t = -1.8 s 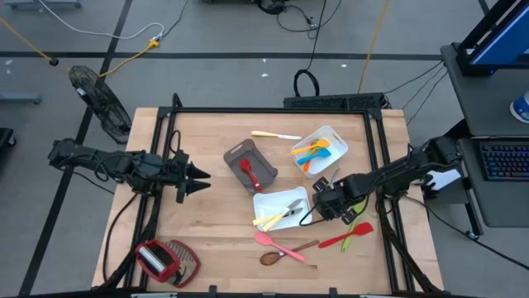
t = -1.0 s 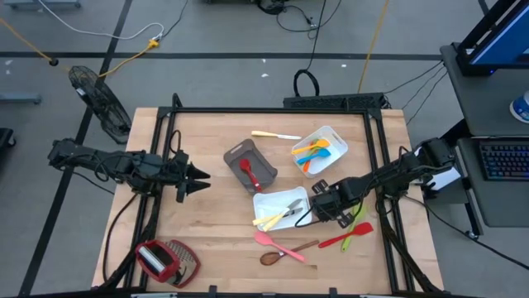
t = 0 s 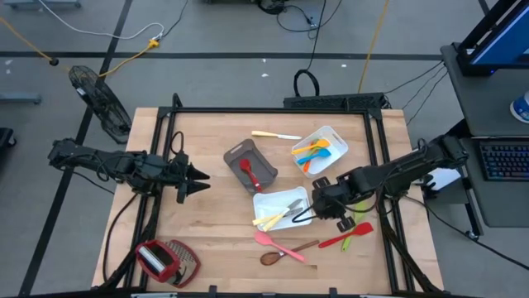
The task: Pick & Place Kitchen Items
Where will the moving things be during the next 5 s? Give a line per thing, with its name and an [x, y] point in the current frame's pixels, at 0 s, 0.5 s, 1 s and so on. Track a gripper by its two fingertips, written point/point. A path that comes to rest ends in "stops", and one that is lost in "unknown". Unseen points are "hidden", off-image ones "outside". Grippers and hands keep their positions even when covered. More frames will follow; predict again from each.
cream-handled knife: hidden [329, 204] [311, 201] [292, 198] [281, 198] [278, 200] [278, 203] [278, 206] stops
robot's right gripper: [324, 214]/[322, 211] [316, 218]/[314, 215] [294, 217]/[293, 213] [270, 201]/[269, 197] [260, 202]/[259, 198] [265, 201]/[264, 197] [266, 204]/[265, 199] [267, 205]/[265, 198] [266, 184]/[265, 177] [283, 125]/[284, 119] [289, 110]/[291, 104]

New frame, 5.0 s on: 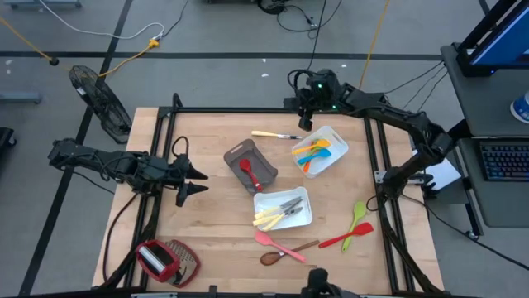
robot's left gripper: [209, 179]/[209, 189] [209, 179]/[209, 189] [209, 174]/[209, 186] [209, 173]/[209, 185] [210, 167]/[210, 179] [211, 153]/[212, 167] [229, 132]/[233, 144] [258, 106]/[261, 116] [268, 112]/[271, 119] [275, 108]/[279, 113] [266, 117]/[271, 123]
robot's right gripper: [289, 110]/[291, 104] [282, 104]/[284, 98] [287, 89]/[289, 82] [301, 99]/[303, 92] [301, 125]/[302, 118] [316, 140]/[318, 133] [326, 142]/[328, 136] stops

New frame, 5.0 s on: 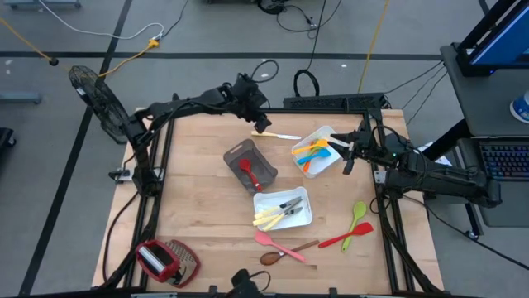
cream-handled knife: [276, 135] [276, 135] [276, 135] [276, 135] [276, 135] [276, 135] [276, 135] [274, 135] [274, 135] [273, 128] [274, 111]
robot's left gripper: [266, 117]/[271, 123] [263, 123]/[268, 129] [259, 117]/[263, 125] [264, 121]/[267, 130] [268, 129]/[270, 138] [266, 128]/[268, 137] [263, 132]/[265, 140] [263, 135]/[264, 138] [263, 135]/[264, 138] [263, 128]/[263, 130] [266, 111]/[267, 113]

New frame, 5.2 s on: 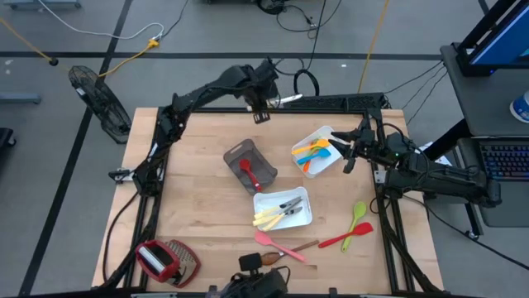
cream-handled knife: [274, 103] [267, 119] [269, 157] [270, 188] [275, 202] [276, 208] stops
robot's left gripper: [262, 104]/[263, 107] [249, 115]/[250, 118] [254, 163]/[255, 165] [256, 191]/[257, 194] [260, 206]/[262, 208] [264, 212]/[266, 214] [267, 211]/[271, 215] [265, 210]/[273, 218] [266, 184]/[274, 193] [256, 164]/[262, 175] [263, 157]/[269, 169]
robot's right gripper: [329, 139]/[332, 133] [329, 139]/[332, 133] [329, 139]/[332, 133] [329, 139]/[332, 134] [329, 140]/[332, 134] [329, 140]/[331, 134] [329, 140]/[331, 134] [329, 140]/[331, 134] [327, 151]/[328, 144] [328, 172]/[327, 165] [333, 197]/[329, 190]

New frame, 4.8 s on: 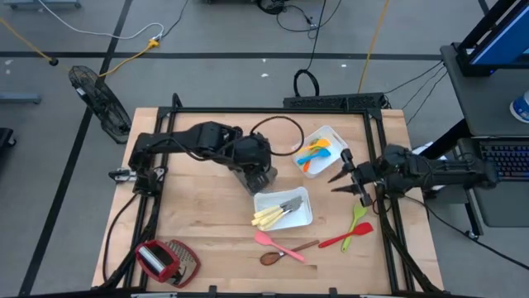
robot's left gripper: [255, 160]/[261, 171] [265, 152]/[271, 164] [269, 166]/[274, 176] [261, 167]/[265, 177] [243, 171]/[247, 181] stops
robot's right gripper: [332, 189]/[329, 182] [334, 205]/[331, 199] [335, 213]/[332, 207] [334, 216]/[332, 211] [335, 223]/[332, 219] [341, 236]/[339, 231] [341, 242]/[339, 237] [336, 246]/[334, 241] [336, 249]/[332, 240] stops

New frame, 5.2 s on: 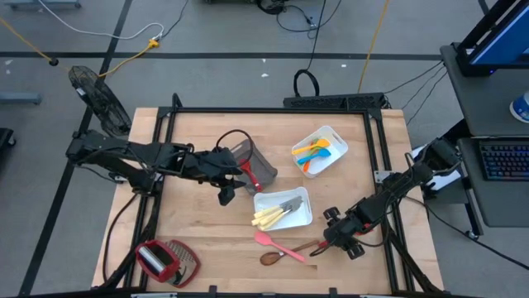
red spatula: [346, 233] [345, 232] [349, 238] [347, 232] [340, 216] [329, 188] [318, 157] [318, 153] stops
robot's right gripper: [335, 245]/[329, 236] [331, 241]/[330, 240] [333, 245]/[332, 243] [340, 255]/[338, 253] [332, 238]/[331, 237] [316, 197]/[314, 195] [302, 164]/[301, 163] [302, 161]/[300, 159] [307, 160]/[306, 159] [310, 160]/[309, 158] [307, 158]/[305, 154]

